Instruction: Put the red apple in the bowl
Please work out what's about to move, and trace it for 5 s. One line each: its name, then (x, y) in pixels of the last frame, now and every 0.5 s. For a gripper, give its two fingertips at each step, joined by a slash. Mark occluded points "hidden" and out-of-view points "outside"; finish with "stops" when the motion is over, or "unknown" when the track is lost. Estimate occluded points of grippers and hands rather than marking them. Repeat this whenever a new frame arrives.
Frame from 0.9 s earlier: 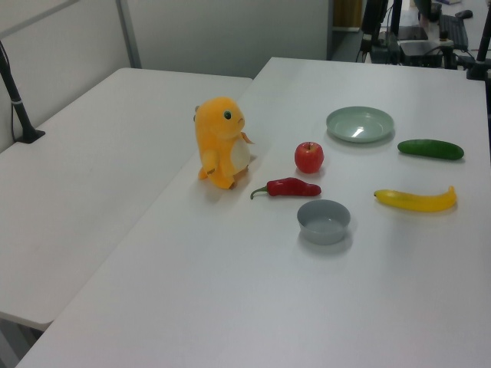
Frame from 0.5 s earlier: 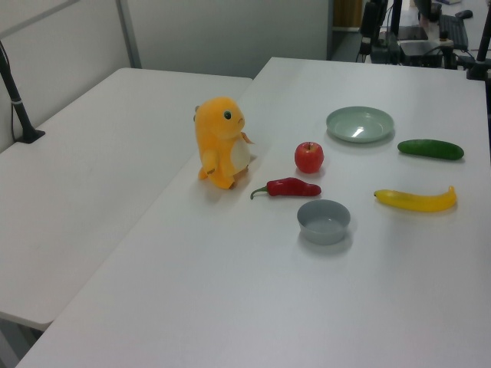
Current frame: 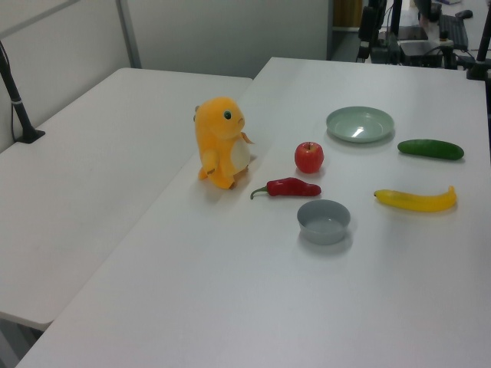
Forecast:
gripper: (370, 47)/(362, 58) (369, 48)/(362, 59) (361, 55)/(353, 66) (330, 70)/(320, 81) (314, 100)/(305, 113) (310, 120)/(303, 136) (312, 132)/(305, 149) (316, 140)/(312, 159) (314, 149)/(311, 168) (314, 152)/(311, 167) (312, 148)/(309, 163)

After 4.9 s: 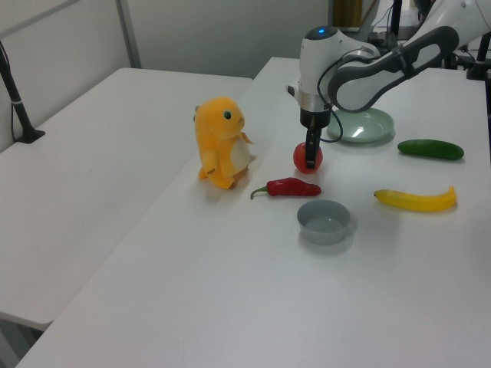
red apple: (308, 157) (308, 135) (318, 111) (336, 107) (347, 120) (338, 161) (325, 194) (323, 211) (326, 216) (323, 218) (321, 219)
gripper: (313, 151)/(310, 166) (313, 130)/(310, 145) (324, 105)/(320, 120) (347, 85)/(345, 98) (353, 113)/(354, 128) (342, 155)/(344, 171) (325, 188)/(327, 205) (325, 202)/(328, 220) (325, 196)/(329, 220) (326, 162)/(328, 184) (352, 87)/(349, 105)

